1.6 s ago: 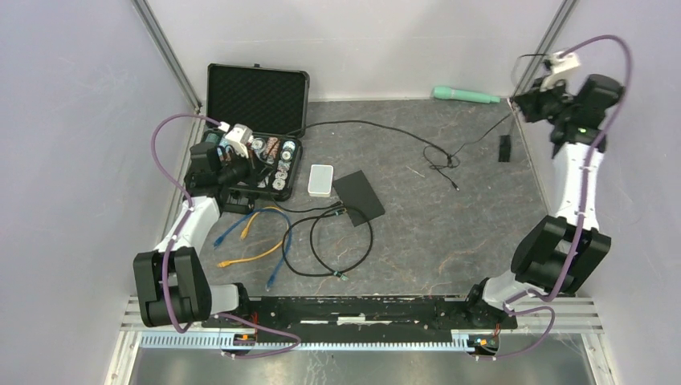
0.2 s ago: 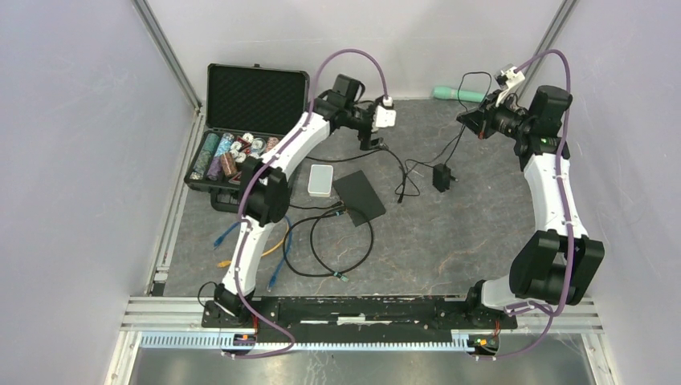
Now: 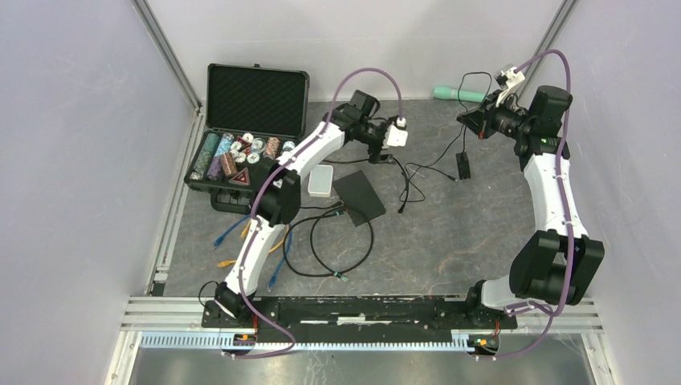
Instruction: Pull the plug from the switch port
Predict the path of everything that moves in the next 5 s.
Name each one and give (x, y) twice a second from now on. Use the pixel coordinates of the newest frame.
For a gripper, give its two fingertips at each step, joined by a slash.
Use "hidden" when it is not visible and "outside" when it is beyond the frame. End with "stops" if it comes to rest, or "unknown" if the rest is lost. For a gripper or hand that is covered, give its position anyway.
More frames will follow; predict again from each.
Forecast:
plain black network cable: (338, 183) (337, 172) (335, 162) (313, 162) (311, 162) (313, 162) (317, 163) (319, 163) (319, 165) (317, 169) (309, 175)
black power adapter: (463, 165) (475, 157) (486, 149) (485, 165) (468, 138) (463, 134) stops
robot's left gripper: (401, 139)/(395, 163) (396, 159)/(396, 159) (367, 127)/(367, 127) (330, 120)/(330, 120) (337, 114)/(337, 114) (340, 117)/(340, 117) (348, 121)/(348, 121) (354, 123)/(354, 123) (353, 128)/(353, 128) (352, 134)/(352, 134) (312, 140)/(312, 140)
robot's right gripper: (460, 116)/(460, 116) (459, 119)/(459, 119) (502, 105)/(502, 105) (506, 114)/(506, 114) (483, 79)/(483, 79) (463, 105)/(463, 105) (448, 120)/(449, 120) (446, 111)/(460, 111) (428, 119)/(447, 111) (378, 160)/(389, 148) (356, 187)/(367, 170)

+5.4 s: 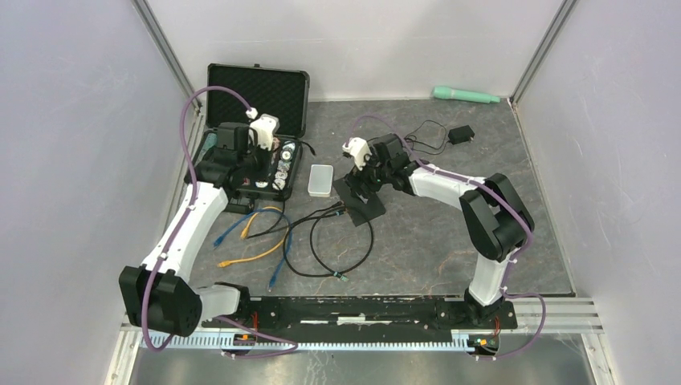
black network switch: (359, 197) (359, 197) (361, 198) (380, 196) (388, 196) stops
plain black network cable: (293, 194) (292, 234) (301, 246) (321, 246) (328, 246) stops
black cable with green plugs: (329, 244) (329, 244) (330, 246) (359, 248) (369, 250) stops
robot's left gripper: (266, 167)/(271, 168) (240, 166)/(269, 175) (284, 156)/(306, 168) (341, 188)/(354, 193) (358, 199)/(373, 199) (371, 205)/(380, 203) (376, 207)/(383, 204) (376, 206)/(379, 204) stops
robot's right gripper: (351, 194)/(365, 173) (342, 197)/(356, 176) (348, 201)/(363, 180) (381, 200)/(399, 183) (390, 204)/(407, 187) stops

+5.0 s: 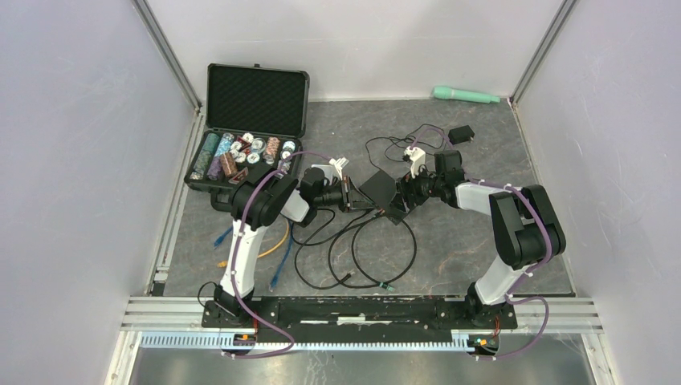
robot's right gripper: (390, 204)/(405, 191) (390, 202)/(405, 190) (389, 200)/(406, 187) (387, 204)/(402, 187) (382, 201)/(398, 182) (380, 198)/(396, 178) (378, 206)/(393, 185) (378, 204)/(394, 183) (377, 199)/(397, 182) stops

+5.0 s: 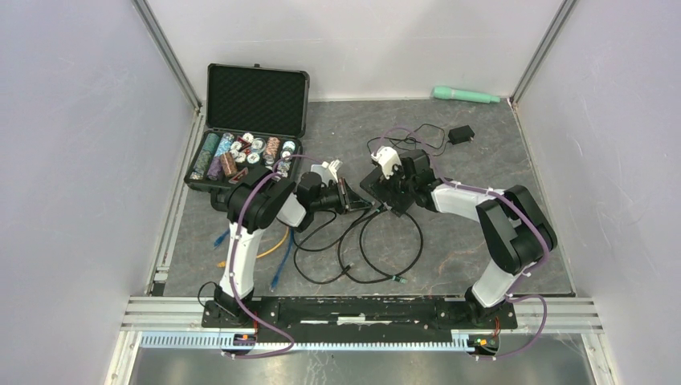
plain black network cable: (330, 245) (319, 240) (324, 203) (325, 125) (334, 120) (338, 113) (340, 133) (342, 152) stops
robot's left gripper: (370, 205)/(371, 205) (351, 195)/(352, 195) (358, 139)/(358, 139) (341, 45)/(342, 45) (359, 65)/(360, 65) (362, 59)/(363, 60) (357, 103)/(365, 104) (346, 103)/(364, 107) (355, 182)/(369, 187) (366, 205)/(378, 204) (380, 203)/(391, 201)
robot's right gripper: (380, 197)/(398, 179) (387, 194)/(403, 176) (382, 187)/(396, 167) (390, 181)/(406, 160) (392, 188)/(408, 167) (394, 187)/(410, 167) (397, 187)/(413, 168) (401, 194)/(417, 174) (402, 192)/(419, 174) (401, 191)/(419, 174) (397, 194)/(413, 179)

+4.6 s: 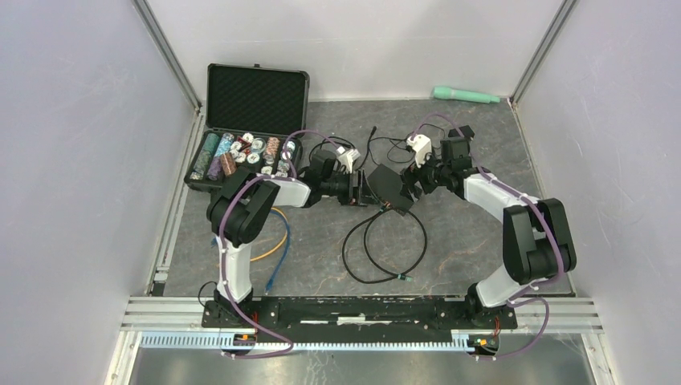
robot's left gripper: (367, 204)/(379, 203) (382, 203)/(392, 200) (386, 204)/(395, 201) (387, 207)/(396, 203) (390, 212)/(396, 208) (389, 213)/(393, 208) (388, 214)/(391, 211) (387, 213)/(389, 209) stops

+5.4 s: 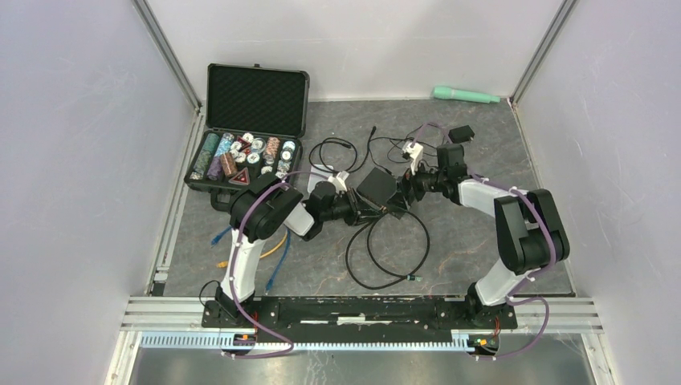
black cable with green plugs: (387, 249) (384, 248) (381, 247) (378, 246) (376, 245) (381, 245) (373, 245) (362, 243) stops
robot's left gripper: (380, 214)/(381, 213) (379, 214)/(380, 213) (380, 214)/(380, 213) (378, 212)/(379, 210) (375, 210)/(376, 209) (379, 211)/(380, 210) (372, 209)/(373, 209) (370, 201)/(371, 201) (365, 210)/(368, 207) (365, 209)/(368, 206) (370, 205)/(373, 202)
robot's right gripper: (388, 200)/(399, 183) (377, 206)/(391, 186) (379, 202)/(397, 184) (379, 199)/(395, 185) (377, 197)/(393, 184) (376, 194)/(393, 182) (384, 194)/(403, 176) (388, 186)/(406, 168) (385, 193)/(401, 181) (381, 193)/(395, 184) (381, 193)/(394, 184)

